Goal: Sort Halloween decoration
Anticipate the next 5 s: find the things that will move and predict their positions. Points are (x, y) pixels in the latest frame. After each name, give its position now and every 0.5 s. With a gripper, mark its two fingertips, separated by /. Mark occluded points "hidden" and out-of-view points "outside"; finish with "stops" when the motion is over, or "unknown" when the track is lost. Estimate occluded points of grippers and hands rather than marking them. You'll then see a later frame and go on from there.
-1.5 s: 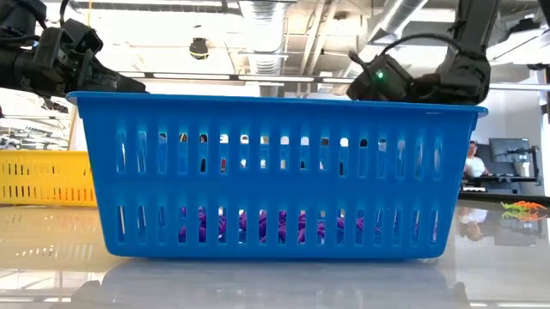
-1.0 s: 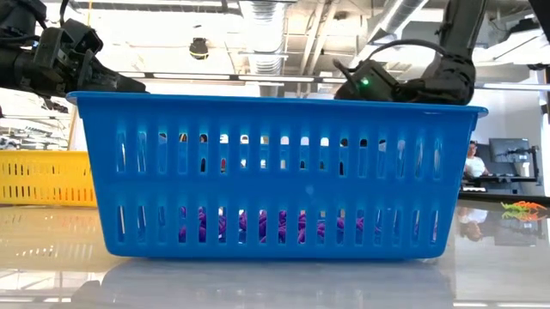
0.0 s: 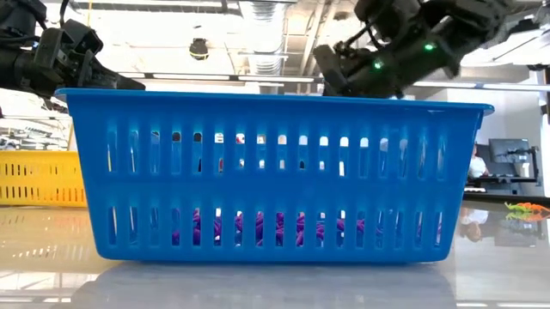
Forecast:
robot's right gripper: (304, 141)/(305, 142) (294, 141)/(298, 143) (293, 146)/(310, 153) (487, 77)/(477, 101) outside outside outside outside (302, 131)/(302, 132) (291, 149)/(293, 150) (301, 158)/(309, 161)

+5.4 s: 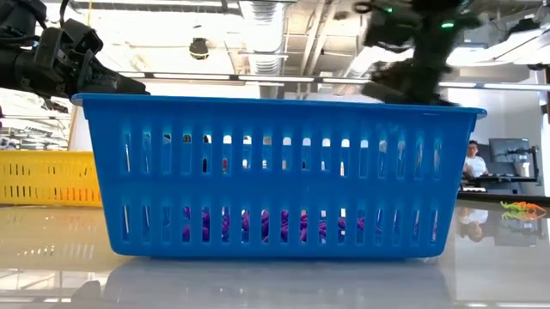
orange toy spider: (529, 206) (529, 206) (504, 207) (478, 208) (452, 209) (452, 209) hidden hidden hidden hidden hidden
robot's right gripper: (377, 157)/(389, 158) (488, 175)/(504, 174) (515, 199)/(533, 195) (497, 223)/(506, 222) (444, 180)/(444, 180) (435, 202)/(456, 196) (444, 223)/(459, 221) (428, 196)/(430, 195) (366, 152)/(366, 152) (215, 101)/(215, 101) (102, 117)/(106, 120)

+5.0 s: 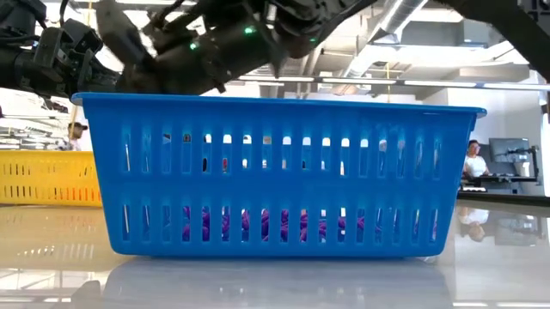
robot's right gripper: (102, 117)/(106, 120) (97, 97)/(112, 109) (335, 86)/(331, 98) outside outside outside outside outside outside outside (302, 39)/(303, 39)

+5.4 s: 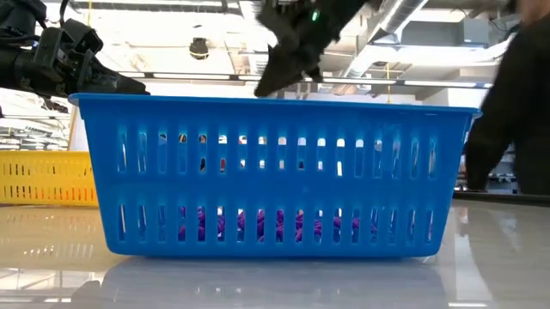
robot's right gripper: (255, 96)/(256, 96) (291, 143)/(293, 143) (297, 152)/(305, 154) (329, 153)/(339, 153) (375, 171)/(385, 174) (401, 207)/(411, 206) (412, 235)/(418, 233) (361, 150)/(362, 150) (296, 128)/(297, 129) (282, 158)/(291, 161) (291, 106)/(297, 120)

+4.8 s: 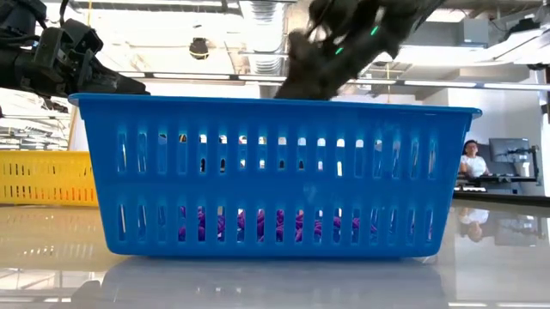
robot's right gripper: (265, 119)/(275, 131) (439, 51)/(425, 73) (498, 189)/(481, 180) (405, 210)/(402, 198) (406, 264)/(404, 250) (445, 217)/(445, 217) outside outside outside (248, 52)/(250, 56) (255, 65)/(265, 81)

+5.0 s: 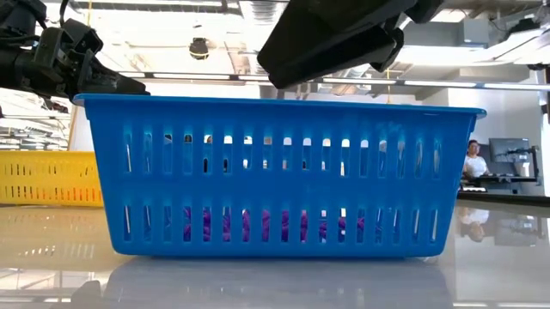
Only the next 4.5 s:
robot's right gripper: (256, 66)/(266, 82) outside/(288, 17) (302, 59)/(300, 73) (296, 67)/(289, 82) (292, 113)/(290, 126) (295, 153)/(297, 166) (303, 178)/(307, 190) stops

